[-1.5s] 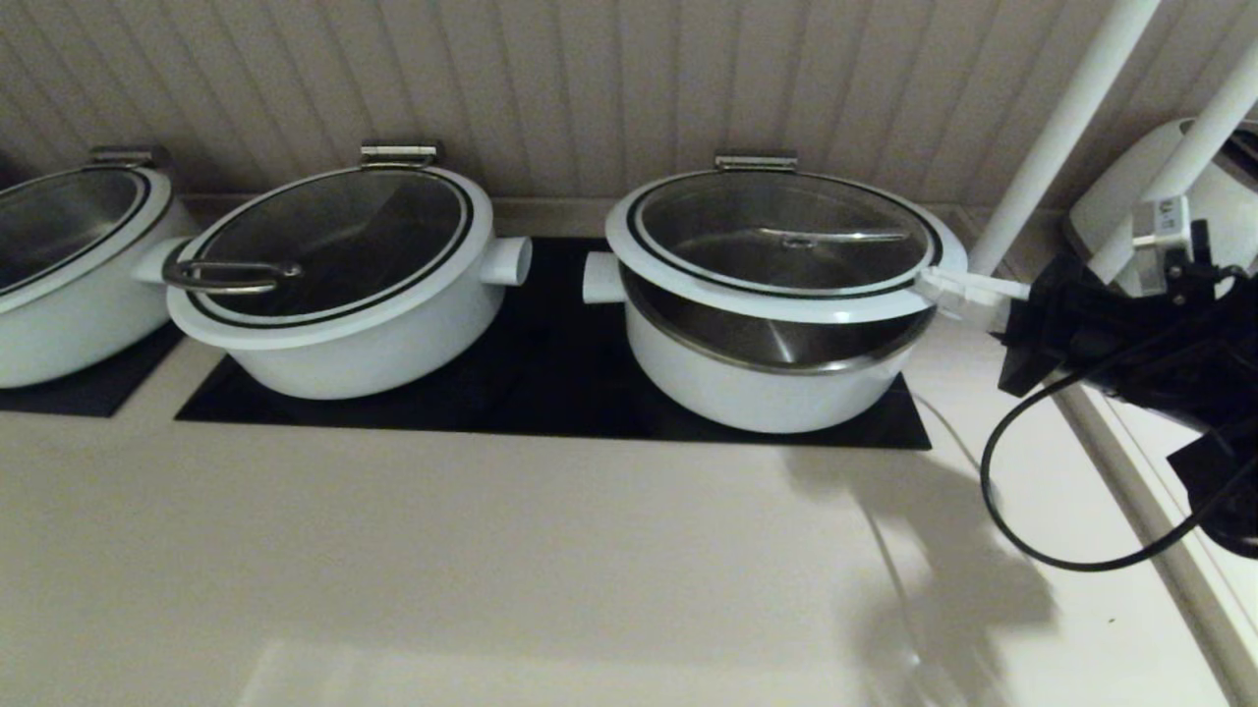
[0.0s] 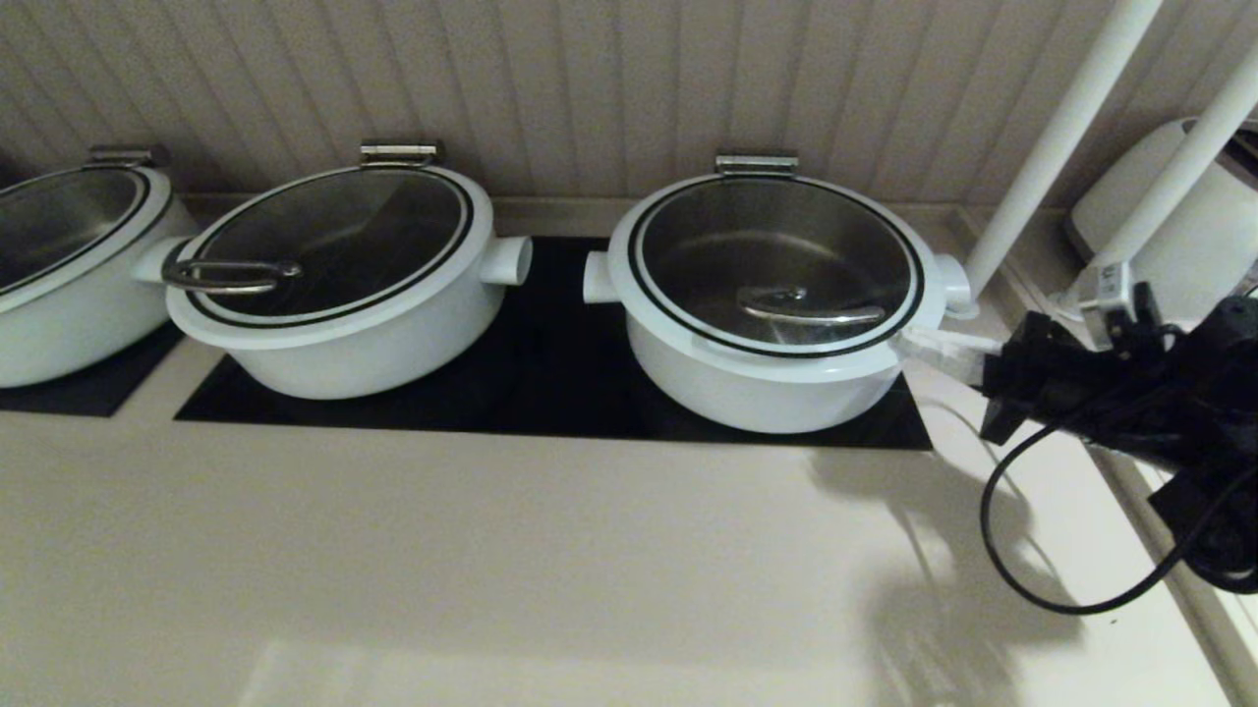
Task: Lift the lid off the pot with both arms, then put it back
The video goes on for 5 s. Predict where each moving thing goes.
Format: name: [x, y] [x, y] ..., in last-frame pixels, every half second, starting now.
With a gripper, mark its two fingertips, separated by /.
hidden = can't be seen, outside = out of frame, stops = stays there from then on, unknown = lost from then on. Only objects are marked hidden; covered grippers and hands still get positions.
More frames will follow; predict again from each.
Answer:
robot's right gripper: [898, 326]/[899, 323] [1063, 276]/[1065, 274] [1172, 500]/[1176, 500] outside outside outside outside outside outside stops

